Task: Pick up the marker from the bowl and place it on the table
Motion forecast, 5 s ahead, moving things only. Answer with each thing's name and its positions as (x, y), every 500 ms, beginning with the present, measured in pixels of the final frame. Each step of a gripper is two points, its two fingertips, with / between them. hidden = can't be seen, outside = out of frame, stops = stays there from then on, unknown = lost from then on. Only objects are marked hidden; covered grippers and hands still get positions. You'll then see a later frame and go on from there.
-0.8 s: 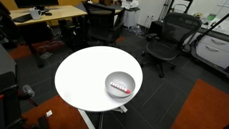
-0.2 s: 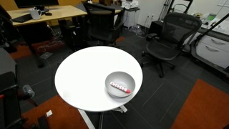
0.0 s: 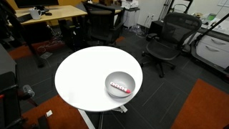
white marker with red cap: (120, 87) (120, 87) (120, 87) (120, 87) (120, 87) (120, 87) (120, 87) (120, 87) (120, 88) (120, 85) (122, 78)
gripper: (21, 45)/(23, 30) (57, 46)/(57, 32) (95, 59)/(94, 46) (112, 73)/(114, 60) (115, 79)/(118, 67) (115, 83)/(120, 72) (116, 89)/(121, 78) (118, 93)/(122, 82) (119, 94)/(122, 85) (122, 92)/(123, 90) (125, 86)/(126, 83)

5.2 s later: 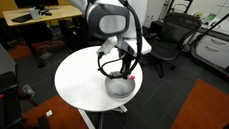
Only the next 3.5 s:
white marker with red cap: (122, 76) (107, 51) (81, 38) (80, 47) (79, 55) (83, 61) (86, 64) (86, 63)
gripper: (126, 79)/(126, 76) (111, 53)/(112, 51) (85, 39)/(85, 38) (80, 48)/(79, 47) (82, 58)/(81, 57) (86, 61)/(86, 60) (89, 63)/(88, 60) (91, 56)/(89, 49)

